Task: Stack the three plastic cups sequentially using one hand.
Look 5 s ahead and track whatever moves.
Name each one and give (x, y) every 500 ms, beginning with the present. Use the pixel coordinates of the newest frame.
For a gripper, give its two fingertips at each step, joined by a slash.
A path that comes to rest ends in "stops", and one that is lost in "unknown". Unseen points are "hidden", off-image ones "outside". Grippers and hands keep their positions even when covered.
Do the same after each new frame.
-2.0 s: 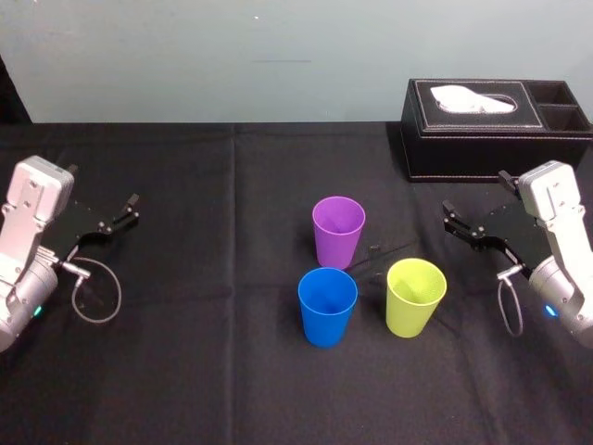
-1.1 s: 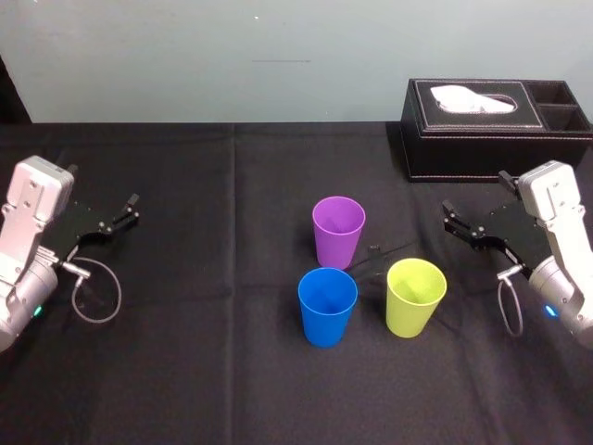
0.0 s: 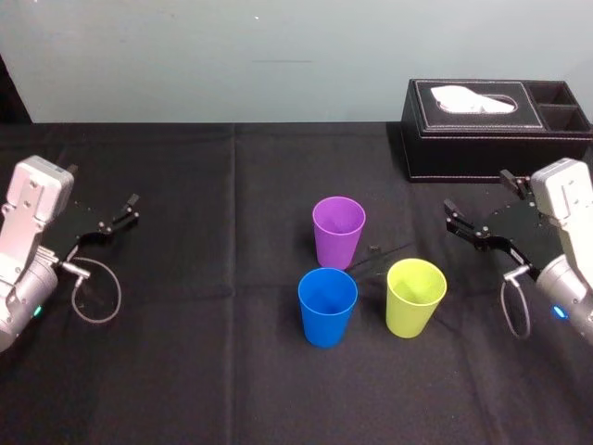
lime green plastic cup: (414, 297) (414, 297) (414, 297) (414, 297) (414, 297) (414, 297) (414, 297) (414, 297) (413, 297) (413, 295) (414, 278)
robot's right gripper: (447, 202)/(498, 176) (468, 221)/(517, 193) (477, 275)/(517, 238) (454, 322)/(487, 278) (432, 335)/(463, 289) (414, 330)/(443, 284) (399, 317)/(429, 274) (389, 311)/(419, 269) (393, 306)/(416, 273) (394, 305)/(416, 274) (399, 291)/(423, 259)

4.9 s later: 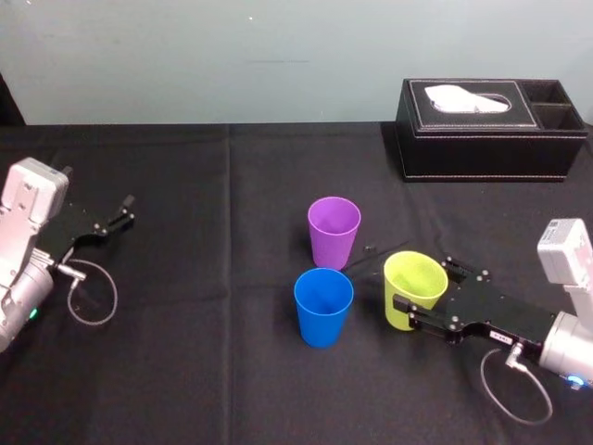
lime green plastic cup: (413, 288) (417, 235) (387, 178) (364, 175) (349, 177) (346, 187) (344, 193) (345, 198) (341, 209) (337, 221) (336, 223)
robot's right gripper: (396, 299)/(420, 267) (399, 246)/(425, 214) (371, 186)/(398, 156) (340, 174)/(367, 145) (328, 183)/(354, 154) (325, 192)/(350, 164) (324, 198)/(349, 171) (324, 204)/(349, 178) (324, 204)/(349, 177) (321, 209)/(355, 173) (321, 209)/(355, 173)

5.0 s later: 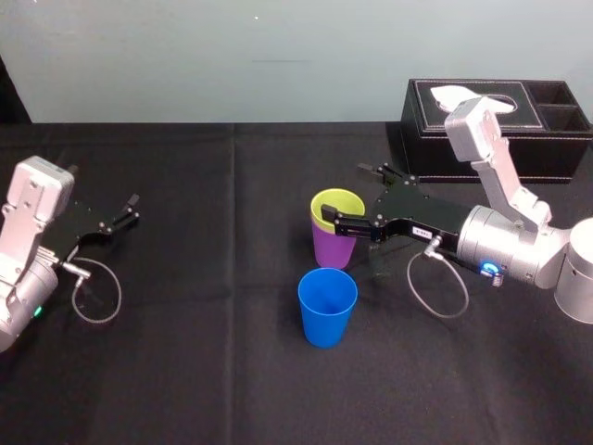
blue plastic cup: (327, 306) (327, 306) (327, 306) (327, 306) (327, 306) (327, 306) (327, 306) (327, 306) (326, 306) (333, 294) (348, 257)
robot's right gripper: (321, 209)/(355, 173) (348, 224)/(381, 183) (368, 291)/(395, 242) (358, 325)/(383, 275) (341, 336)/(364, 286) (323, 332)/(346, 283) (313, 329)/(336, 281) (315, 323)/(333, 286) (316, 321)/(333, 287) (323, 313)/(340, 279) (333, 278)/(353, 243)

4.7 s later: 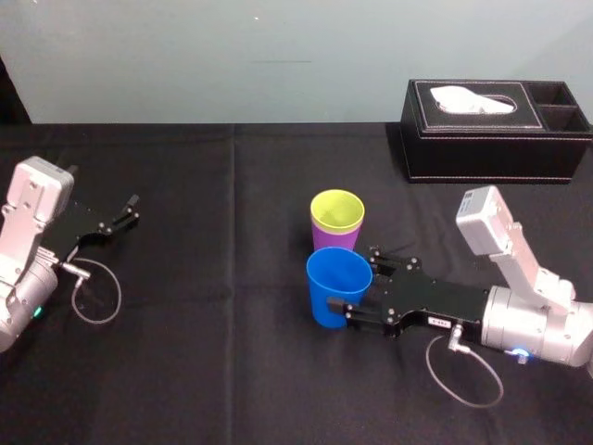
blue plastic cup: (337, 286) (355, 237) (372, 189) (363, 173) (351, 171) (341, 181) (338, 192) (338, 197) (335, 218) stops
robot's right gripper: (326, 302)/(345, 267) (339, 260)/(361, 225) (358, 204)/(383, 172) (354, 178)/(379, 149) (338, 181)/(362, 154) (328, 192)/(351, 165) (326, 198)/(349, 172) (324, 200)/(352, 168) (323, 203)/(355, 165) (334, 196)/(369, 159) (398, 178)/(439, 148)

